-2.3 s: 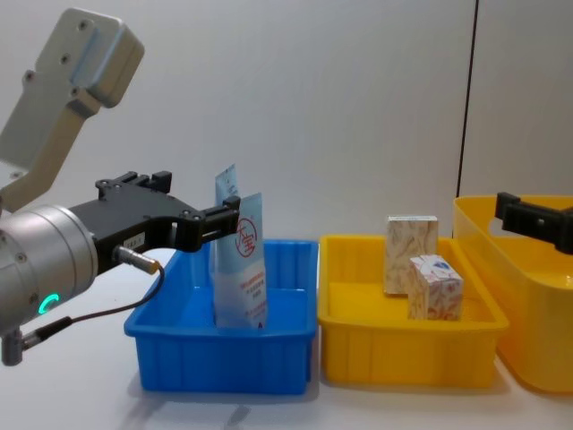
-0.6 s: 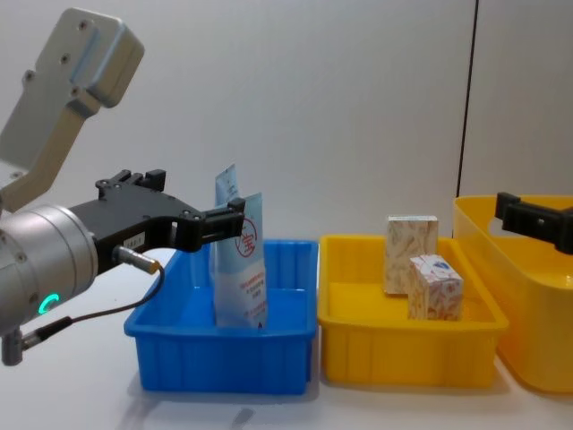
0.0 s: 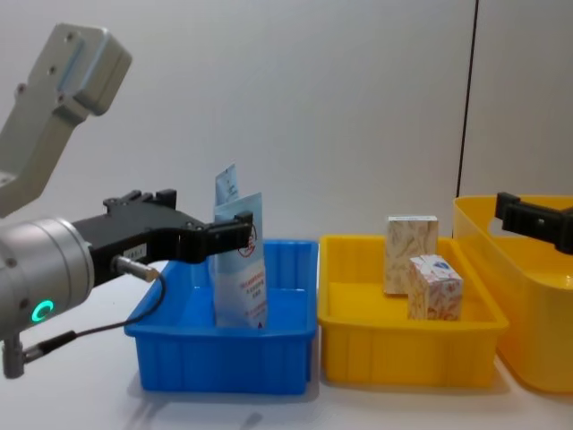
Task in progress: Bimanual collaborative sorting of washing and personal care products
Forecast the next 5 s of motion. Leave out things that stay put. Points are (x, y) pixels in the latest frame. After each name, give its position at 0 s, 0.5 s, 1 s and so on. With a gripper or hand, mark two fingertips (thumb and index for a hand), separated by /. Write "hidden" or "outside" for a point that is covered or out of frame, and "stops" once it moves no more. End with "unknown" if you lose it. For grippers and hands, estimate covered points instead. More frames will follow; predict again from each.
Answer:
light blue and white tube with red logo: (240, 264) (240, 264) (240, 264) (240, 264) (241, 264) (243, 264) (244, 263) (241, 262) (238, 256) (241, 192) (244, 127)
left gripper: (247, 225)/(168, 198) (232, 240)/(159, 222) (233, 245)/(166, 232) (245, 242)/(183, 233) (254, 241)/(198, 235) (262, 243)/(211, 237) (269, 245)/(224, 239) (260, 245)/(244, 241) (256, 237)/(240, 235) (257, 164)/(243, 164) (258, 91)/(246, 94)

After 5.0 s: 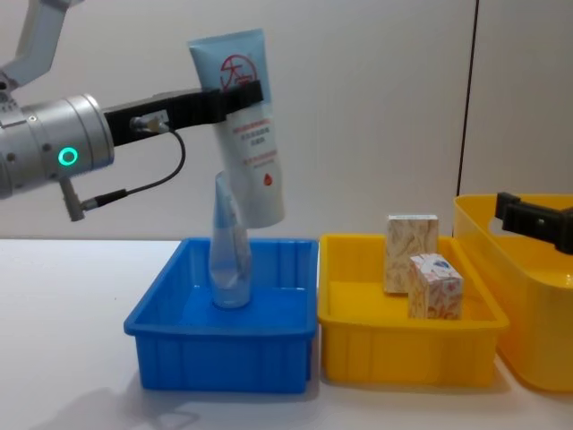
light blue and white tube with red logo: (244, 127) (289, 137) (313, 168) (308, 180) stops
left gripper: (258, 91)/(246, 94) (304, 96)/(292, 99) (329, 128)/(317, 129) (327, 139)/(314, 140) (326, 142)/(313, 142) stops
right gripper: (502, 205)/(571, 190) (502, 205)/(571, 190) (502, 205)/(571, 190) (497, 209)/(571, 193) (441, 216)/(519, 198) (381, 222)/(452, 202) (350, 228)/(420, 194) (300, 240)/(367, 200) (284, 245)/(344, 206) (280, 246)/(330, 213) (286, 237)/(321, 219)

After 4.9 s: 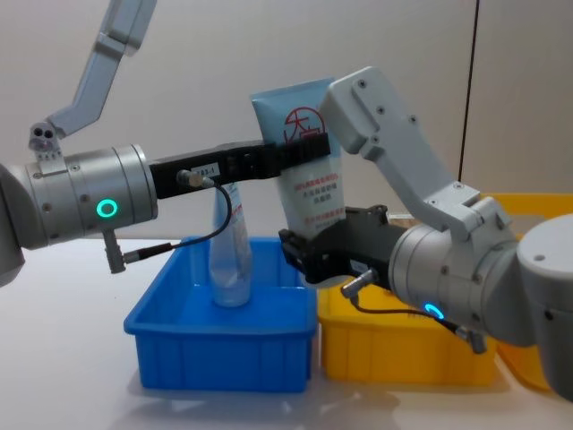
light blue and white tube with red logo: (306, 181) (314, 182) (356, 147) hidden hidden hidden hidden hidden hidden hidden hidden
left gripper: (325, 144)/(313, 143) (335, 143)/(305, 143) (341, 142)/(296, 143) stops
right gripper: (286, 238)/(321, 219) (302, 235)/(335, 217) (345, 198)/(379, 182) outside outside outside outside outside outside outside outside

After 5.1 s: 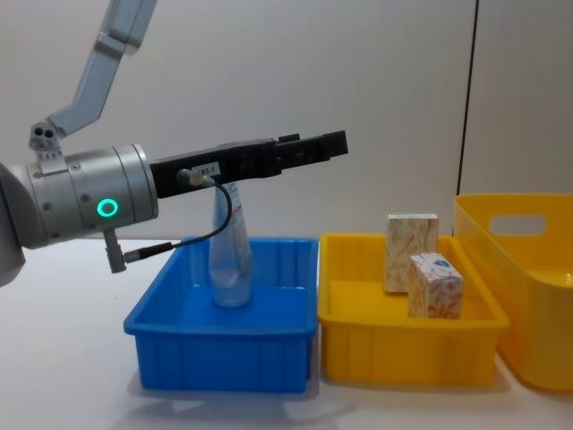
light blue and white tube with red logo: hidden hidden hidden hidden hidden hidden hidden (569, 221) (567, 206) (567, 190) (567, 186)

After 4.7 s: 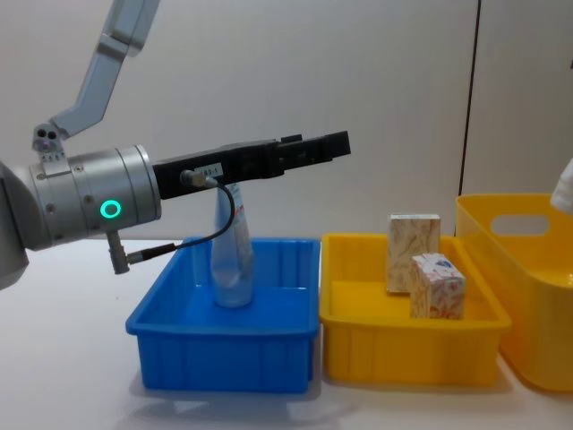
light blue and white tube with red logo: (567, 186) (567, 186) (567, 189) (567, 192) (568, 195) (557, 213) (547, 231) (543, 250) stops
blue plastic bin: (226, 314) (226, 314) (226, 314) (226, 314) (226, 314) (216, 315) (205, 317) (200, 318) stops
shallow yellow plastic bin: (408, 311) (408, 311) (408, 311) (408, 311) (408, 311) (399, 311) (389, 312) (383, 312) stops
large yellow basket with handle holes: (530, 285) (530, 285) (530, 285) (530, 285) (530, 285) (529, 294) (527, 303) (526, 313) stops
small white floral box: (435, 288) (435, 288) (435, 288) (435, 288) (435, 288) (424, 289) (412, 290) stops
left gripper: (345, 143)/(297, 143) (345, 143)/(297, 144) (340, 155)/(290, 153) (336, 166)/(284, 162) (331, 177)/(277, 170) (308, 195)/(248, 180) (286, 212)/(218, 190) (259, 216)/(184, 187) (241, 211)/(159, 178) stops
right gripper: outside outside outside outside (563, 89)/(571, 90) (540, 134)/(571, 128) (516, 180)/(571, 167) (503, 203)/(571, 188) stops

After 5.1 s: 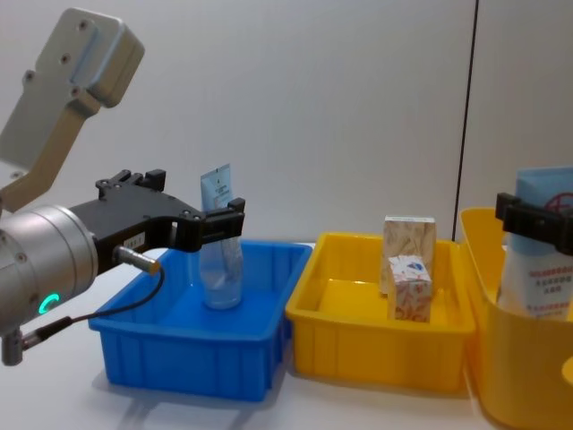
light blue and white tube with red logo: (543, 254) (543, 254) (529, 206) (321, 158) (230, 269) (231, 269) (231, 269) (231, 269) (232, 269) (239, 269) (249, 269)
shallow yellow plastic bin: (382, 312) (382, 312) (381, 312) (381, 312) (381, 312) (381, 312) (381, 312) (381, 312) (381, 311) (383, 308) (385, 299)
tall beige patterned box: (407, 257) (407, 257) (407, 257) (407, 257) (407, 257) (407, 257) (407, 257) (407, 257) (407, 257) (403, 255) (389, 248)
small white floral box: (409, 290) (410, 290) (409, 290) (408, 290) (408, 290) (408, 290) (408, 290) (408, 290) (409, 290) (411, 287) (412, 278)
human hand: outside outside (529, 133)/(533, 104) (336, 103)/(338, 73) (229, 213)/(211, 204) (244, 235)/(202, 213) outside outside (348, 291)/(304, 279) (340, 341)/(277, 320) (364, 314)/(356, 292)

